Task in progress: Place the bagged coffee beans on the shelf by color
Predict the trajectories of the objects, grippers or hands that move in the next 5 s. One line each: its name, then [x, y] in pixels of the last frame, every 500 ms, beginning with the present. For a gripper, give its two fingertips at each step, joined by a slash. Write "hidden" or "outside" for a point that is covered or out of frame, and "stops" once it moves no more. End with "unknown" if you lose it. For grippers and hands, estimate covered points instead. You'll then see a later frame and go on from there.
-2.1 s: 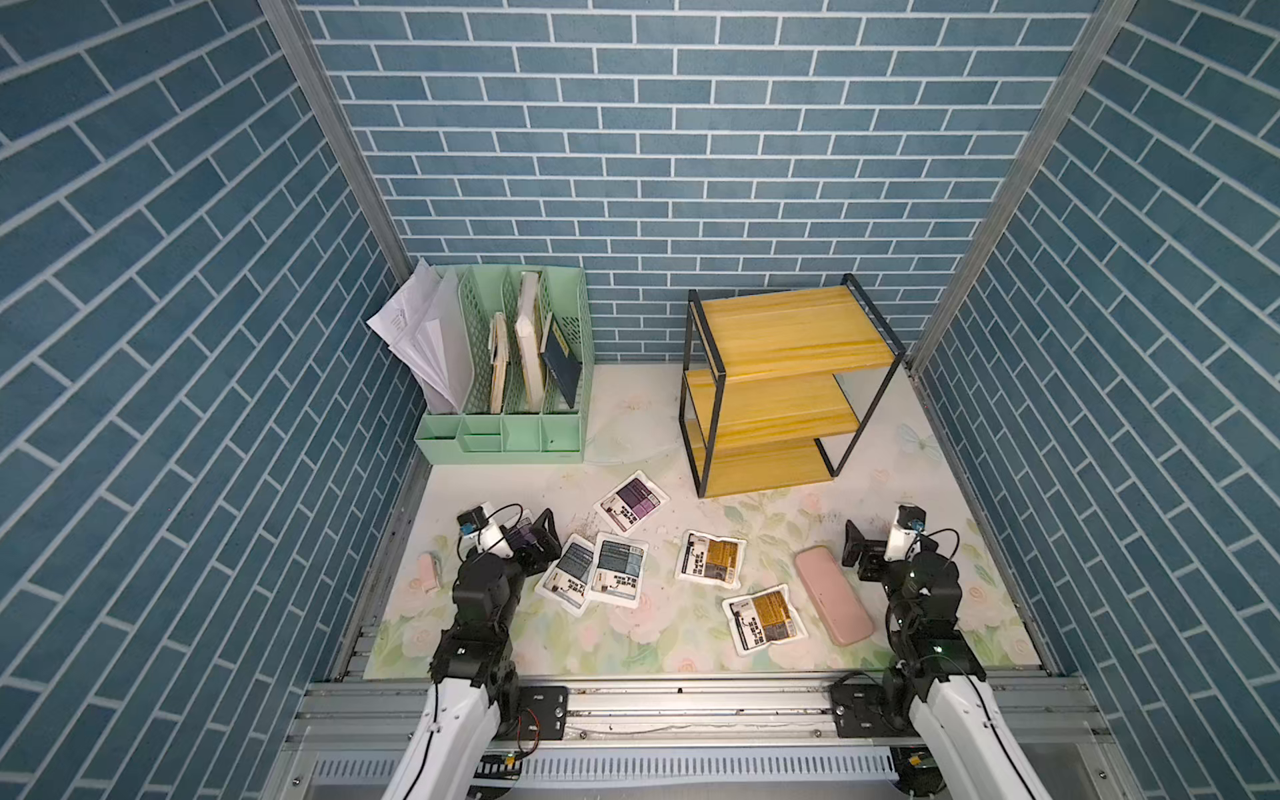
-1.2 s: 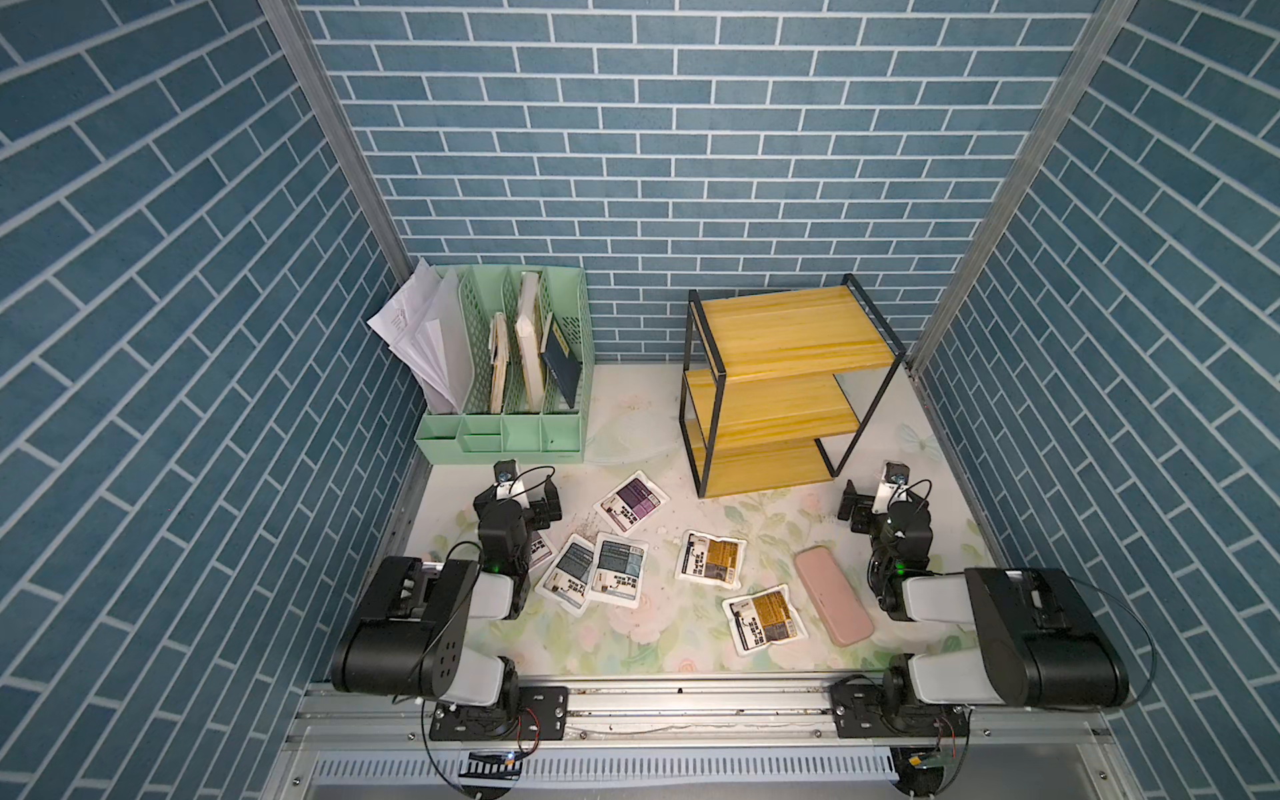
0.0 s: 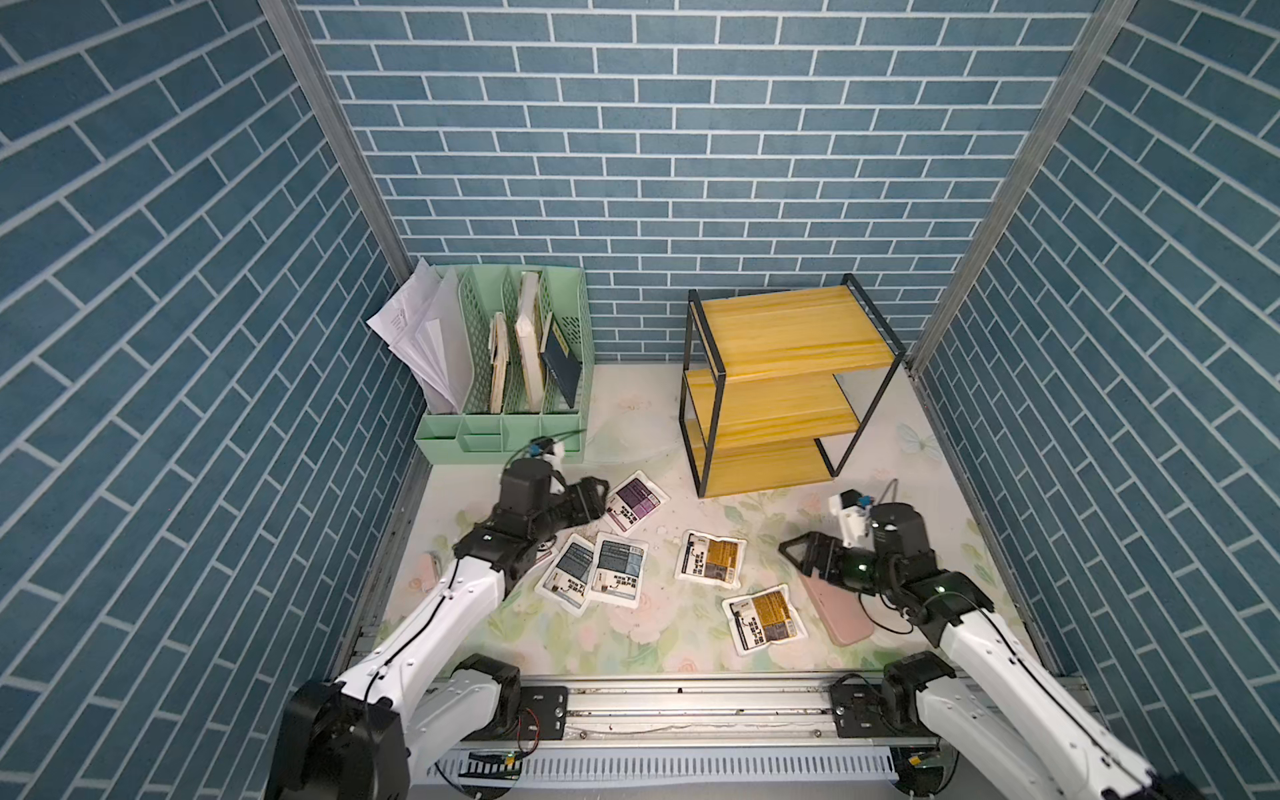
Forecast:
orange coffee bag: [764, 618] [764, 618] [765, 618] [767, 612] [752, 592] [754, 592] [765, 532] [812, 362] [757, 323] [744, 332] [743, 333]
robot's left gripper: [578, 494]/[610, 486] [687, 614]/[710, 635] [732, 596]/[750, 619] [728, 612]/[742, 633] [718, 615]/[735, 637] [723, 616]/[738, 635] [703, 521]/[729, 545] [661, 451]/[686, 478] [695, 422]/[714, 455] [701, 421]/[718, 452] [707, 416]/[722, 440]
robot's right gripper: [780, 549]/[808, 560] [776, 620]/[802, 619] [788, 651]/[811, 648] [768, 634]/[787, 637] [770, 590]/[789, 602] [767, 602]/[773, 608] [777, 576]/[777, 576] [837, 378]/[838, 378] [771, 341]/[772, 341] [757, 327]/[781, 328] [1040, 366]/[1063, 393]

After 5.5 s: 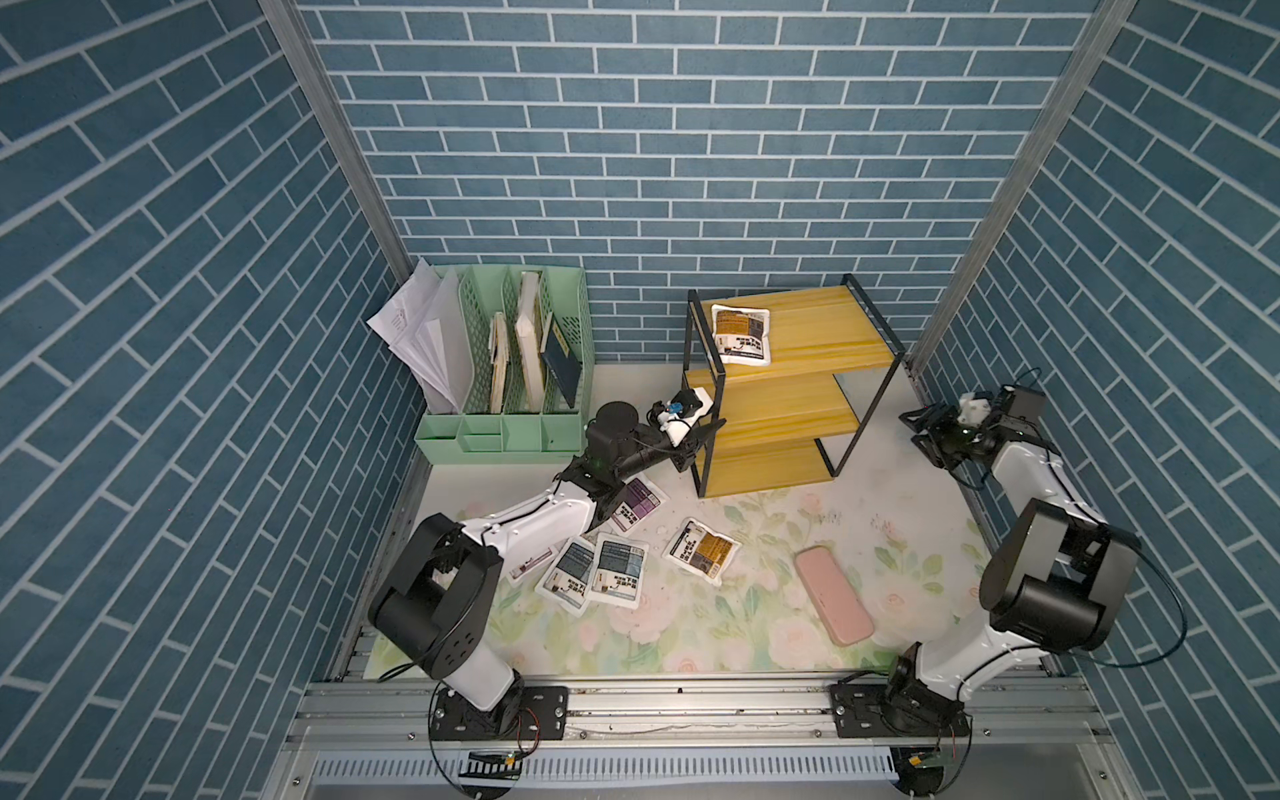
orange coffee bag: [742, 334] [717, 330] [693, 326] [668, 322] stops
orange coffee bag: [702, 550] [702, 550] [702, 550] [702, 550] [702, 550] [702, 550] [705, 551] [710, 550] [716, 548] [732, 502] [756, 367]
three-tier wooden shelf: [782, 386] [761, 383] [741, 381] [720, 378] stops
robot's left gripper: [714, 407]/[723, 420] [713, 408]/[716, 413] [659, 399]/[662, 403] [623, 385]/[638, 397] [599, 456]/[614, 457] [657, 590]/[668, 590] [674, 565]/[681, 565] [676, 559]/[681, 559] [679, 558]/[685, 558] [660, 520]/[678, 520] [579, 454]/[601, 451]
robot's right gripper: [902, 417]/[913, 438] [845, 413]/[853, 428] [804, 402]/[812, 416] [833, 475]/[846, 489] [738, 555]/[753, 559] [721, 543]/[736, 541] [731, 535]/[751, 535] [733, 539]/[746, 543] [735, 548]/[739, 551] [754, 518]/[754, 519] [808, 348]/[808, 349]

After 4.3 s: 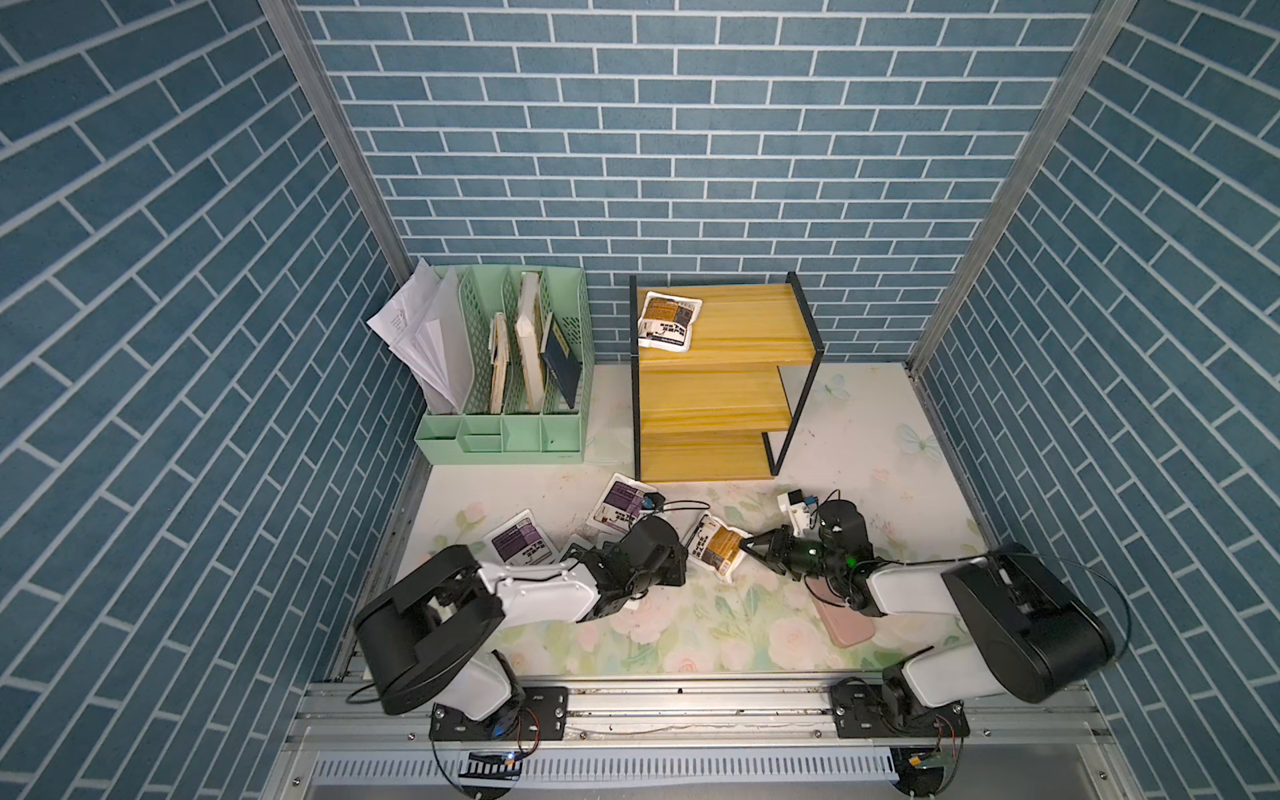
orange coffee bag: [720, 546] [750, 436] [766, 262] [748, 304] [748, 314] stops
robot's left gripper: [675, 552]/[686, 552] [590, 466]/[610, 463] [576, 453]/[598, 450] [570, 453]/[592, 450] [564, 454]/[586, 452] [562, 456]/[584, 453] [548, 480]/[563, 473] [574, 544]/[583, 538] [588, 568]/[597, 563] [601, 575]/[610, 569] [603, 578]/[610, 573]
robot's right gripper: [741, 544]/[742, 545] [783, 447]/[783, 448] [789, 274]/[790, 276] [768, 312]/[769, 314] [765, 330]/[767, 338] [773, 318]/[780, 355] [730, 516]/[744, 533] [656, 558]/[667, 569] [637, 557]/[648, 565] [641, 559]/[648, 564] [650, 563]/[650, 564]

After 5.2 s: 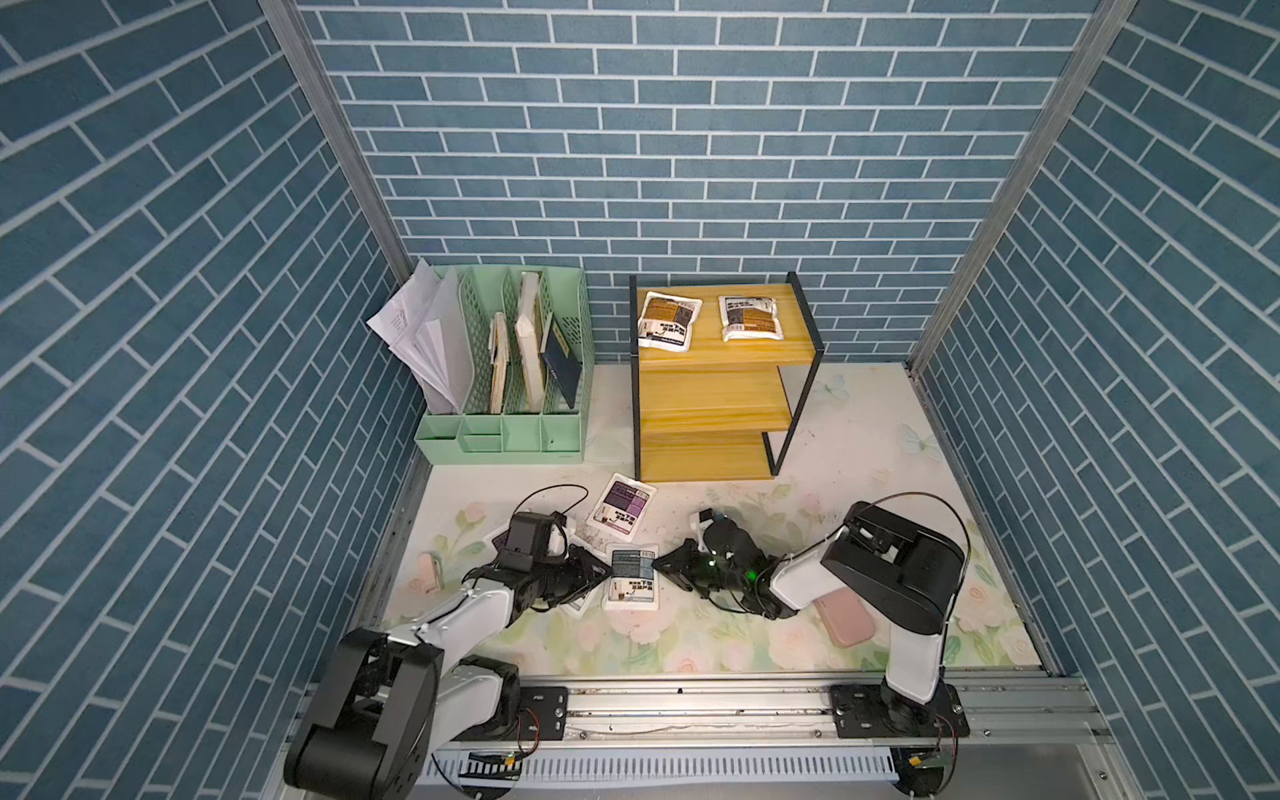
blue coffee bag: [632, 578] [676, 555] [682, 541] [684, 536] [682, 537] [682, 542] [682, 543] [683, 535] [686, 517] [690, 502] [694, 493]
robot's left gripper: [602, 577]/[611, 572] [612, 562]/[627, 554] [656, 562]/[666, 560] [670, 547]/[681, 547] [673, 543]/[683, 545] [679, 541]/[684, 545] [681, 542]/[684, 544] [682, 538]/[684, 538] [685, 508]/[686, 506] [690, 498]/[690, 494] [689, 498]/[690, 494]
robot's right gripper: [654, 564]/[655, 564] [692, 540]/[692, 540] [696, 524]/[696, 524] [696, 521]/[696, 521] [699, 519]/[699, 519] [703, 523]/[703, 523] [703, 523]/[703, 523] [708, 518]/[708, 519] [742, 534]/[740, 543] [710, 505]/[711, 518] [702, 505]/[702, 509]

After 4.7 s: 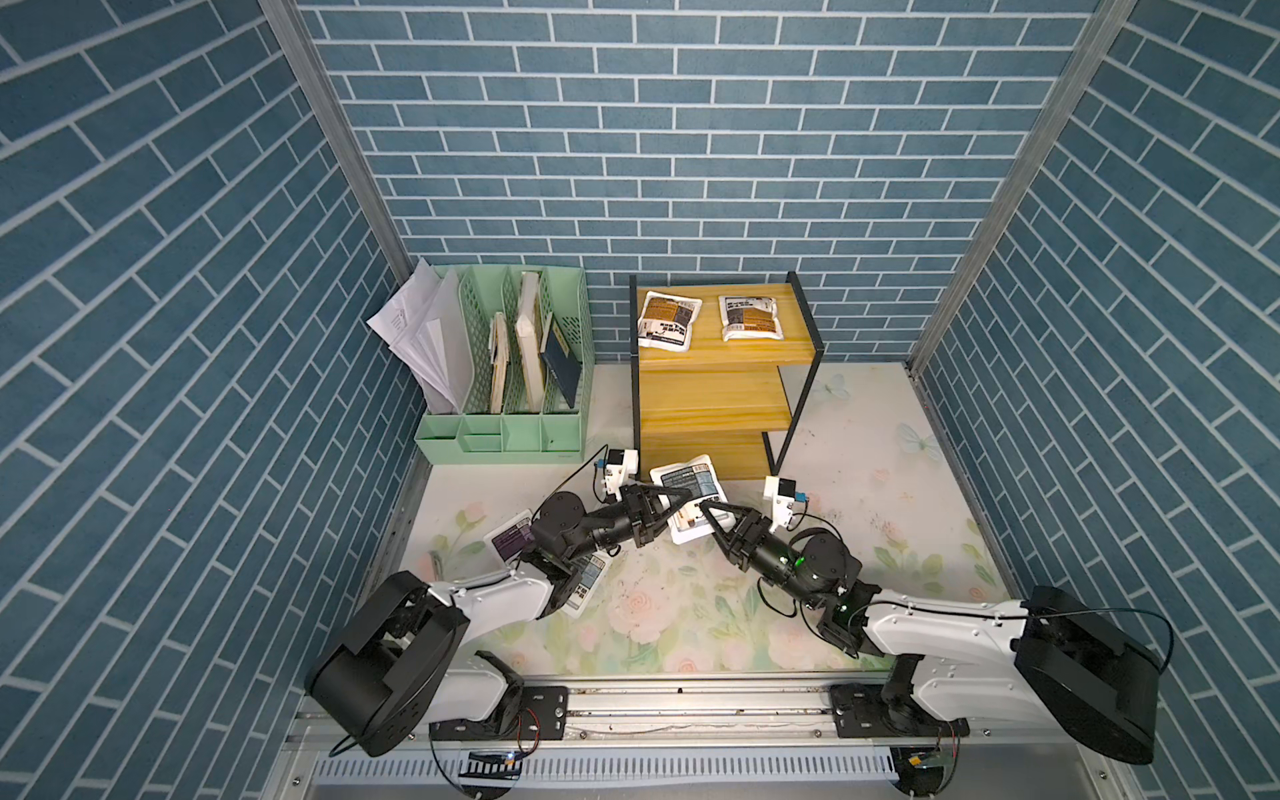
blue coffee bag: [692, 498] [695, 490] [694, 472] [673, 410] [665, 390] [663, 392] [665, 398] stops
robot's left gripper: [690, 498]/[690, 494] [689, 500]/[690, 495] [626, 471]/[636, 457] [594, 471]/[612, 457] [592, 472]/[611, 458] [592, 472]/[611, 459] [591, 474]/[611, 461] [598, 474]/[614, 465] [641, 475]/[655, 481] [664, 444]/[665, 444] [675, 427]/[676, 427]
robot's right gripper: [702, 504]/[704, 514] [702, 505]/[702, 508] [709, 469]/[709, 471] [680, 396]/[681, 399] [671, 383]/[672, 388] [665, 383]/[670, 397] [670, 380]/[678, 409] stops

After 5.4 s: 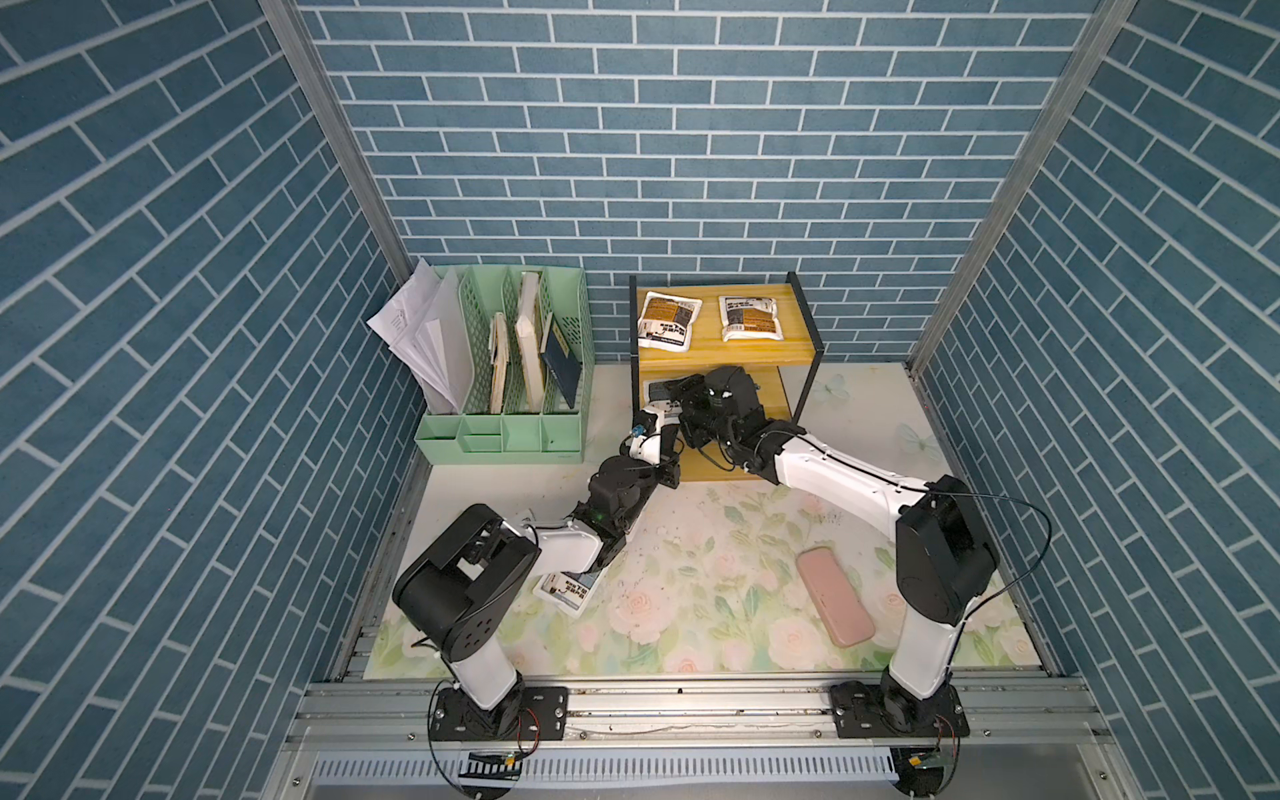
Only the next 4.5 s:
blue coffee bag: [574, 576] [574, 576] [574, 576] [574, 576] [574, 576] [574, 576] [578, 574] [609, 555] [665, 530] [686, 518]
robot's left gripper: [676, 427]/[676, 427] [678, 418]/[679, 419] [679, 419]/[680, 419] [679, 418]/[688, 421] [527, 470]/[541, 462] [538, 574]/[548, 561] [544, 572]/[553, 562] [559, 545]/[572, 533] [634, 537]/[642, 536] [659, 530]/[660, 534]
robot's right gripper: [664, 385]/[676, 416] [668, 386]/[680, 419] [690, 434]/[706, 468] [733, 484]/[755, 497] [673, 535]/[694, 545] [606, 556]/[619, 566] [600, 558]/[604, 561] [628, 527]/[629, 527] [713, 490]/[713, 490] [713, 492]/[713, 492]

